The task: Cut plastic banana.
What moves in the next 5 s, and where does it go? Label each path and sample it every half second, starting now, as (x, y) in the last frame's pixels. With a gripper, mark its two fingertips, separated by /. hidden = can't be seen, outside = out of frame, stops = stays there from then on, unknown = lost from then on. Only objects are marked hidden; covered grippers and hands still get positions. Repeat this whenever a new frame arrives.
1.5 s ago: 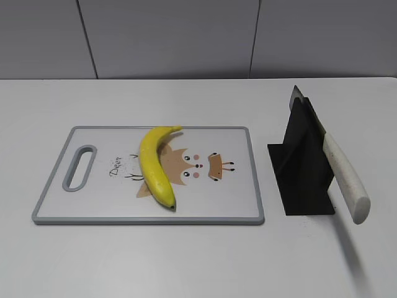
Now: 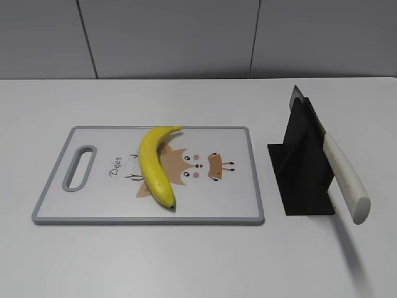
white-handled kitchen knife: (330, 152) (330, 152) (330, 152) (330, 152) (330, 152) (330, 152) (330, 152) (333, 145) (337, 136) (318, 112) (292, 85)
robot's right gripper: outside outside outside outside (372, 163)/outside (328, 181)/(370, 178) (321, 196)/(356, 195) (330, 192)/(343, 193) (342, 165)/(356, 166) (340, 131)/(351, 128) (321, 102)/(326, 94)

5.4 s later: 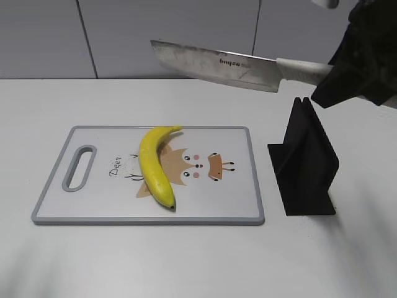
white-handled kitchen knife: (275, 73) (228, 83) (180, 87) (168, 87) (168, 109) (169, 131) (168, 137) (166, 127) (160, 92) (172, 61) (195, 32)
robot's left gripper: outside (15, 54)/(29, 94) (91, 63)/(94, 96) (105, 87)/(106, 102) (106, 103)/(106, 104) (123, 145)/(123, 146) (126, 157)/(126, 158) (120, 138)/(120, 138) (108, 100)/(108, 100) (113, 72)/(118, 103) outside
robot's right gripper: (317, 102)/(320, 92) (272, 101)/(273, 92) (221, 102)/(221, 94) (211, 98)/(212, 90) (213, 106)/(213, 98) (211, 141)/(211, 134) (211, 152)/(211, 145) (207, 132)/(207, 124) (203, 97)/(205, 89) (202, 81)/(205, 73) (216, 50)/(219, 43)

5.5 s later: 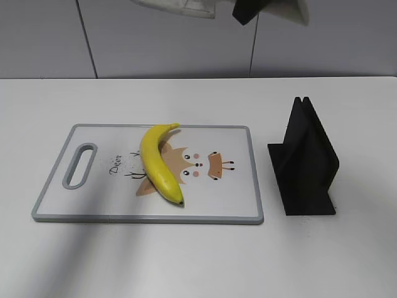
white-handled kitchen knife: (217, 5) (273, 12) (326, 54) (346, 100) (345, 107) (344, 105) (339, 115) (329, 136) (332, 143) (329, 150) (329, 151)
robot's right gripper: (242, 14)/(250, 9) (280, 28)/(291, 25) (344, 77)/(359, 75) (356, 133)/(371, 132) (346, 129)/(361, 129) (345, 127)/(360, 128) (338, 138)/(353, 138) (326, 160)/(340, 160) (333, 175)/(347, 175) (317, 175)/(357, 174) (322, 144)/(370, 135)

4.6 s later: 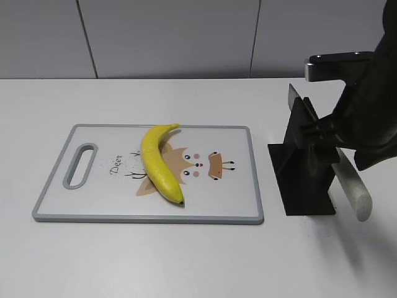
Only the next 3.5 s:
robot's right gripper: (314, 173)/(358, 172) (330, 143)/(376, 132) outside outside outside stops

